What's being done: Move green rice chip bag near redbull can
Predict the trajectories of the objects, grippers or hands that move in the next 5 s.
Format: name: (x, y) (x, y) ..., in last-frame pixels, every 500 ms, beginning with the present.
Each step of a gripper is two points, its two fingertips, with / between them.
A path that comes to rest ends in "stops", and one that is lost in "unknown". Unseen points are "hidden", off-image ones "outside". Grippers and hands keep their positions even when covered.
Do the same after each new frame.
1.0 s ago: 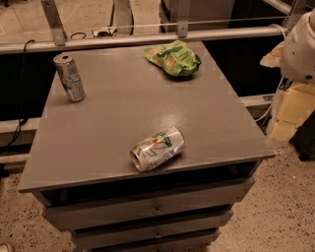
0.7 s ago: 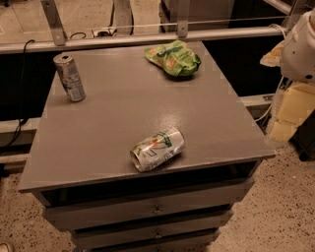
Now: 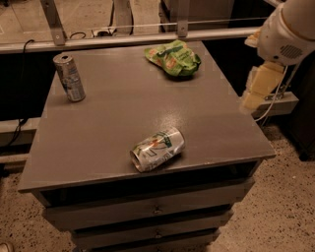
green rice chip bag: (174, 59) (174, 59) (174, 59) (174, 59) (174, 59) (174, 59) (172, 54) (170, 51) (166, 46) (162, 41) (158, 38)
robot gripper with yellow fingers: (245, 110)/(246, 42) (225, 84)/(235, 24) (208, 67)/(225, 17) (191, 66)/(205, 30) (176, 67)/(188, 41) (170, 68)/(183, 44) (170, 66)/(177, 54) (171, 63)/(174, 56) (171, 55)/(174, 49) (168, 51)/(171, 45) (165, 48)/(167, 43)

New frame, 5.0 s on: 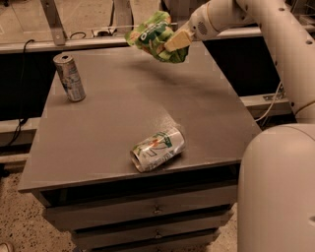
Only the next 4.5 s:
green rice chip bag: (158, 38) (132, 35) (101, 35) (86, 43) (79, 52) (81, 57) (82, 61) (84, 66) (87, 71) (87, 71)
robot gripper with yellow fingers: (165, 48)/(167, 43) (140, 44)/(143, 39) (111, 43)/(114, 38) (95, 50)/(98, 45) (88, 59)/(91, 53) (89, 62)/(91, 57) (90, 65)/(92, 60) (87, 70)/(94, 57) (85, 75)/(96, 54) (99, 74)/(109, 51)

